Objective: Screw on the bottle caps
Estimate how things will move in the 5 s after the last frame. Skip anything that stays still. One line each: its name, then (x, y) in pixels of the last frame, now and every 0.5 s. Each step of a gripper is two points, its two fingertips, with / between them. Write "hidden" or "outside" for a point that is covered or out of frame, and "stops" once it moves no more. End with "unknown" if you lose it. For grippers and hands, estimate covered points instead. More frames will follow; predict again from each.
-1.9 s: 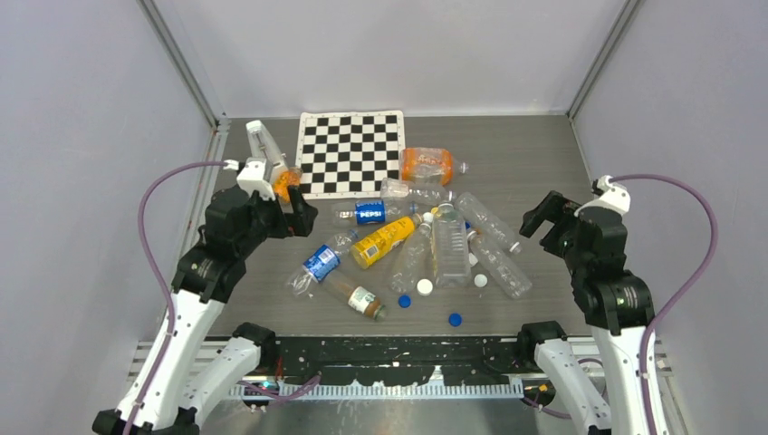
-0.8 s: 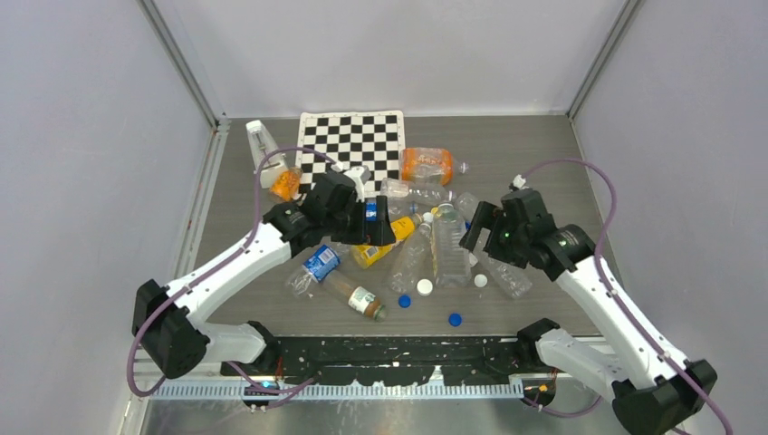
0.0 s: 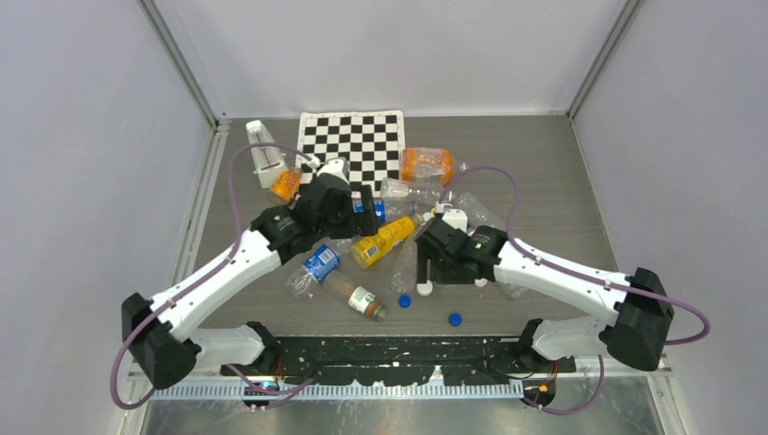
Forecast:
large clear juice bottle with fruit label: (450, 246) (450, 246) (451, 246) (452, 246) (454, 246) (454, 244) (453, 230) (435, 205) (405, 177) (392, 179) (385, 185)
robot's left gripper: (343, 224)/(379, 221) (321, 229)/(357, 224) (320, 230)/(356, 226) (323, 232)/(359, 229) (324, 234)/(359, 230) (326, 235)/(361, 231) (334, 237)/(367, 234) (360, 213)/(385, 210) (386, 192)/(400, 194) (388, 179)/(390, 178) (390, 180)/(390, 179)
robot's right gripper: (422, 277)/(452, 277) (417, 289)/(434, 288) (416, 288)/(435, 287) (421, 252)/(453, 255) (443, 258)/(479, 264) (438, 263)/(472, 267) (441, 254)/(473, 258) (430, 235)/(454, 240) (405, 215)/(414, 215) (396, 220)/(400, 217) (392, 224)/(395, 220)

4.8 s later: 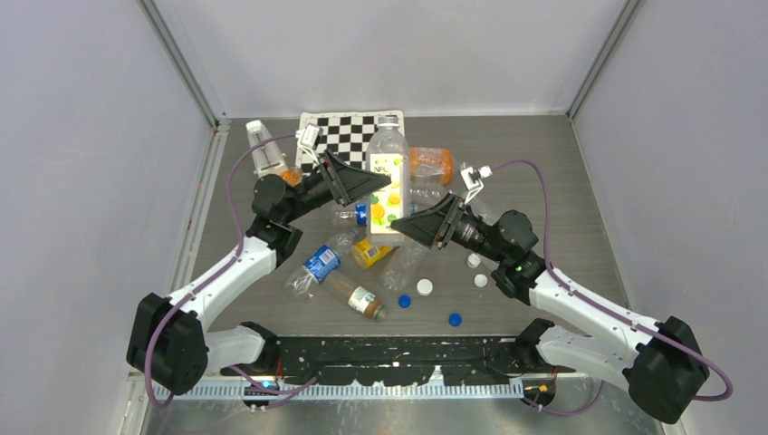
large clear juice bottle with fruit label: (388, 183) (379, 190) (341, 211) (321, 243) (322, 251) (324, 250) (325, 251) (326, 251) (332, 246) (349, 233) (358, 243)
white bottle cap: (425, 287) (425, 287) (425, 287) (425, 287) (425, 287) (425, 287) (425, 287) (425, 285) (424, 267) hidden (401, 233)
robot's left gripper: (389, 179)/(390, 177) (378, 184)/(381, 185) (331, 195)/(352, 214) (309, 223)/(332, 250) (316, 233)/(337, 261) (318, 233)/(339, 262) (319, 233)/(339, 262) (321, 233)/(341, 263) (330, 227)/(345, 260) (345, 215)/(354, 250) (355, 224)/(359, 260)
robot's right gripper: (393, 223)/(396, 220) (389, 228)/(396, 223) (409, 237)/(435, 236) (418, 272)/(449, 268) (415, 277)/(439, 274) (416, 283)/(436, 281) (417, 286)/(435, 284) (418, 286)/(433, 284) (415, 260)/(430, 257) (406, 229)/(419, 219) (395, 238)/(403, 223)

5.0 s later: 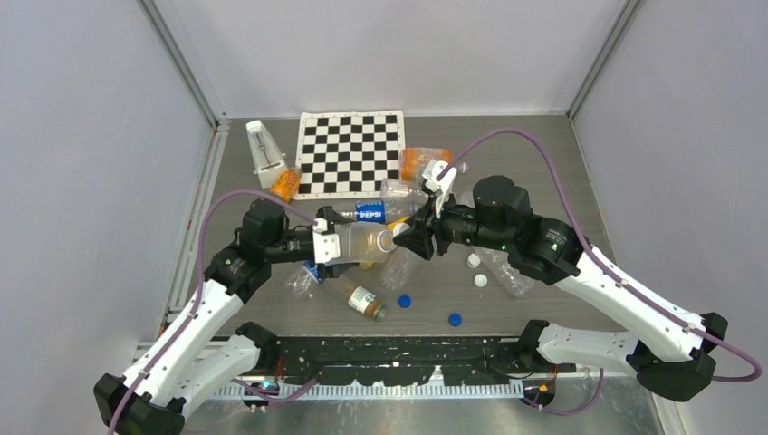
large clear juice bottle with fruit label: (358, 243) (358, 244) (359, 249) (359, 258) (360, 261) (360, 263) (366, 254) (370, 242) (368, 232) (380, 225) (385, 214)
white bottle cap: (401, 233) (395, 238) (391, 244) (390, 250) (392, 249) (391, 250) (387, 235) (384, 215) (383, 200) (391, 189) (401, 175)
robot's left gripper: (355, 224)/(359, 260) (357, 226)/(360, 262) (356, 232)/(358, 269) (357, 239)/(358, 275) (361, 243)/(360, 278) (358, 247)/(356, 281) (361, 236)/(365, 269) (363, 223)/(373, 254) (364, 214)/(378, 243) (371, 207)/(390, 233) (385, 194)/(411, 216)
robot's right gripper: (395, 238)/(404, 223) (389, 246)/(396, 230) (386, 251)/(391, 234) (387, 255)/(390, 238) (390, 255)/(392, 237) (389, 260)/(388, 242) (383, 243)/(384, 227) (380, 220)/(384, 205) (377, 204)/(383, 191) (386, 191)/(397, 183) (411, 176)/(426, 178)

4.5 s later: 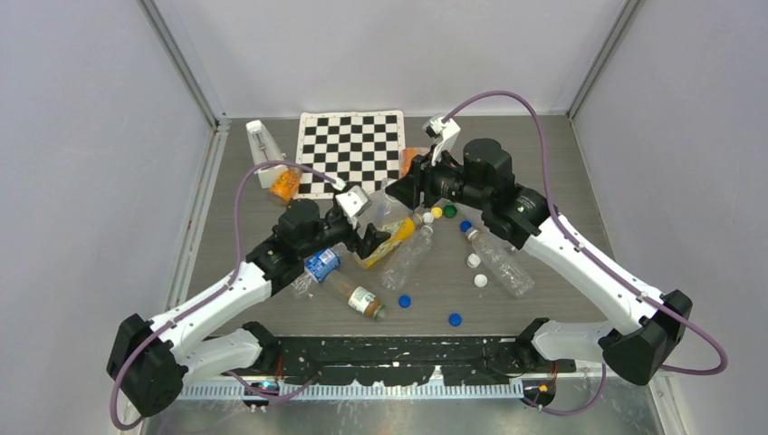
large clear juice bottle with fruit label: (380, 225) (385, 214) (390, 202) (391, 192) (380, 201) (383, 211) (383, 219) (384, 224) (385, 228) (385, 225) (384, 222)
white bottle cap: (391, 189) (401, 175) (411, 161) (417, 149) (400, 166) (405, 179) (410, 186) (412, 192) (413, 198) (411, 195) (408, 191)
robot's left gripper: (371, 207)/(390, 232) (385, 194)/(411, 216) (396, 188)/(425, 206) (380, 176)/(410, 197) (365, 189)/(387, 214) (368, 197)/(386, 224) (373, 202)/(388, 232) (376, 206)/(388, 237) (379, 210)/(389, 243) (378, 209)/(389, 241) (374, 204)/(387, 235)
robot's right gripper: (387, 190)/(398, 183) (412, 175)/(427, 178) (431, 157)/(445, 166) (411, 157)/(441, 165) (417, 167)/(445, 157) (413, 188)/(431, 166) (412, 200)/(423, 175) (412, 202)/(419, 178) (413, 205)/(417, 184) (412, 202)/(415, 190) (405, 197)/(413, 190)

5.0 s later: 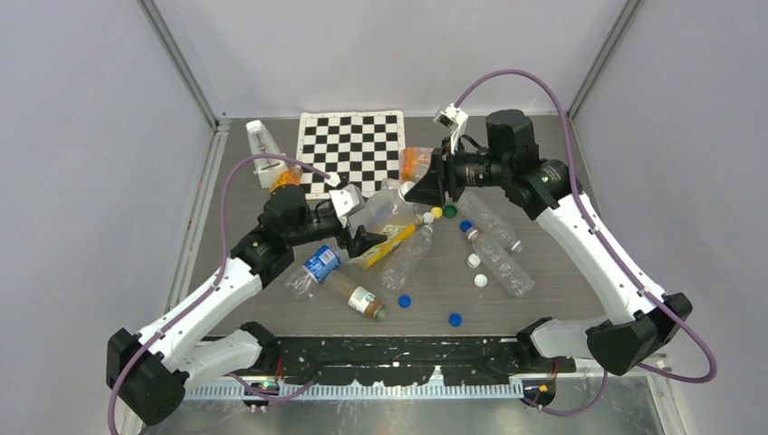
large clear juice bottle with fruit label: (384, 222) (382, 219) (379, 216) (377, 213) (381, 225) (383, 231) (383, 230) (383, 226) (384, 230) (386, 239) (388, 246)
white bottle cap: (408, 191) (406, 191) (403, 190) (401, 190) (406, 200) (407, 206) (408, 208) (410, 210) (412, 217) (415, 231) (418, 242)
robot's left gripper: (375, 204)/(387, 235) (367, 202)/(383, 232) (366, 199)/(382, 228) (365, 200)/(381, 231) (372, 209)/(384, 241) (373, 213)/(384, 246) (372, 213)/(382, 246) (370, 210)/(381, 243) (368, 214)/(377, 248) (377, 228)/(379, 264) (380, 232)/(380, 267)
robot's right gripper: (406, 197)/(413, 189) (396, 190)/(409, 194) (405, 192)/(432, 186) (415, 215)/(430, 191) (410, 215)/(416, 190) (407, 214)/(411, 194) (404, 214)/(407, 199) (405, 207)/(417, 209) (422, 219)/(435, 207) (429, 246)/(432, 217) (421, 252)/(420, 226)

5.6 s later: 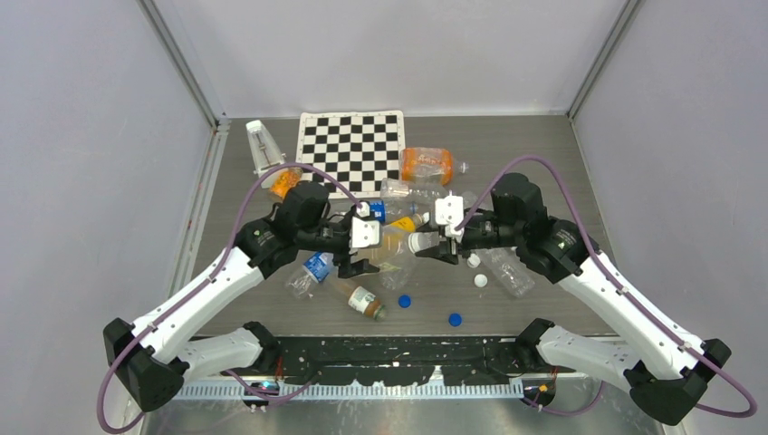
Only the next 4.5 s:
large clear juice bottle with fruit label: (388, 246) (379, 236) (386, 235) (387, 239) (388, 243) (387, 239) (386, 233) (387, 233) (390, 229) (388, 224)
white bottle cap: (418, 243) (406, 227) (415, 230) (417, 235) (419, 239) (417, 232) (415, 223) (415, 223) (415, 210) (414, 195)
robot's left gripper: (380, 232)/(380, 268) (366, 220)/(373, 254) (376, 221)/(380, 257) (379, 228)/(381, 264) (380, 228)/(382, 264) (379, 230)/(382, 266) (374, 216)/(380, 251) (377, 220)/(383, 255) (379, 214)/(388, 248) (377, 206)/(391, 237)
robot's right gripper: (416, 251)/(416, 231) (399, 224)/(410, 224) (424, 240)/(432, 218) (425, 251)/(426, 224) (421, 251)/(420, 227) (417, 246)/(419, 230) (419, 230)/(419, 230) (411, 217)/(434, 204) (401, 208)/(425, 200) (395, 201)/(416, 194)

